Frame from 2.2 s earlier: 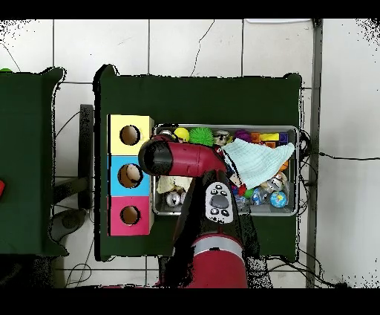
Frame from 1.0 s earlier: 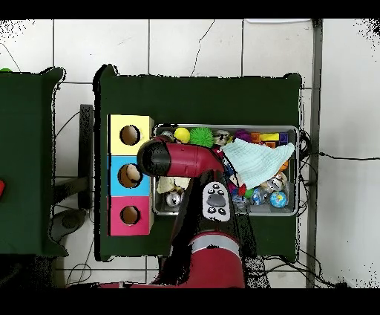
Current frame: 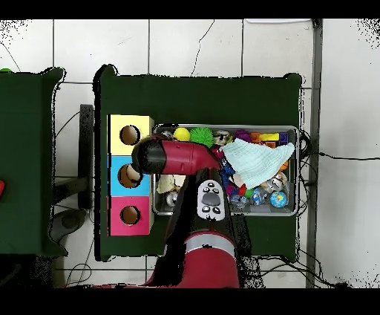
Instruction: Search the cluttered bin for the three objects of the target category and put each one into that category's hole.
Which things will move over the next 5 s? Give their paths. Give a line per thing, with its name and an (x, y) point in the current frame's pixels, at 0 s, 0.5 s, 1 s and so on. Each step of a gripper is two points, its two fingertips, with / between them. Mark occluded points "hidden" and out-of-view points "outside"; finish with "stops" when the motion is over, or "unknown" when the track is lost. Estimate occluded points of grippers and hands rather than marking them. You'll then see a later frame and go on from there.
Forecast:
robot gripper: (165, 150)/(165, 165) (163, 149)/(163, 163) (162, 148)/(162, 162) (164, 149)/(164, 163) (165, 151)/(165, 165) (164, 152)/(164, 166) (163, 153)/(163, 167) (165, 155)/(165, 170) (167, 158)/(167, 172) (166, 160)/(166, 172) (159, 159)/(159, 169)

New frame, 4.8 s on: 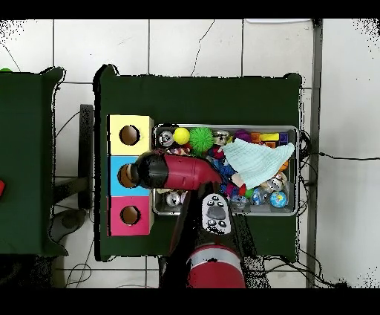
robot gripper: (165, 161)/(165, 172) (153, 156)/(153, 166) (150, 153)/(150, 163) (159, 151)/(159, 160) (171, 150)/(171, 159) (178, 150)/(178, 159) (175, 149)/(175, 158) (173, 149)/(173, 159) (169, 154)/(169, 164) (164, 160)/(164, 170) (163, 163)/(163, 174)

